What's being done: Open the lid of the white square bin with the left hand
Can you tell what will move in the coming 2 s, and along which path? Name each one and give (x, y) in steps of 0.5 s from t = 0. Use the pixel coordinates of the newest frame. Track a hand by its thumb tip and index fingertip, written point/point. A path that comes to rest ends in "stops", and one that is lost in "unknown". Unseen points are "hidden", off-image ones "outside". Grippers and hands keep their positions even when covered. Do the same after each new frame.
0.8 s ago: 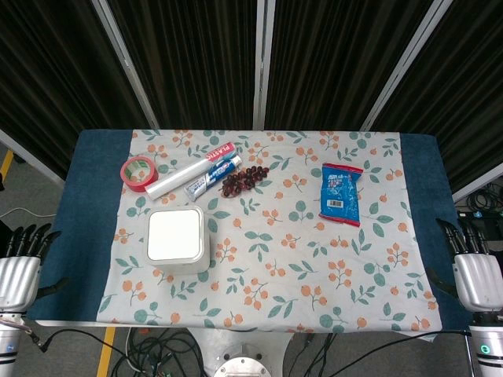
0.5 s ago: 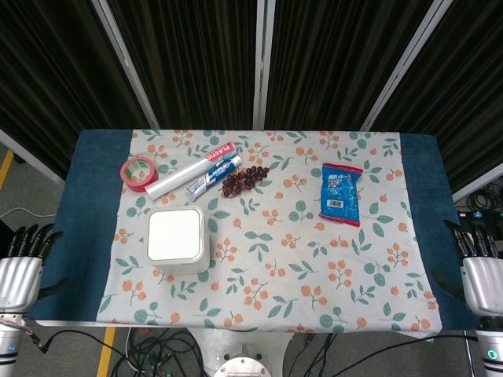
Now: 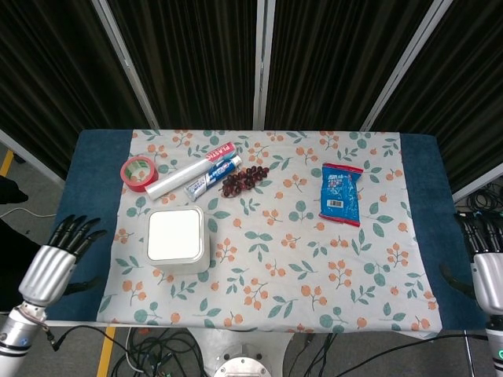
white square bin lid: (174, 234) (174, 234) (174, 234) (172, 223) (169, 207)
left robot hand: (100, 280)/(106, 232) (139, 280)/(157, 239) (164, 280)/(187, 244) (147, 269)/(162, 233) (119, 252)/(123, 214)

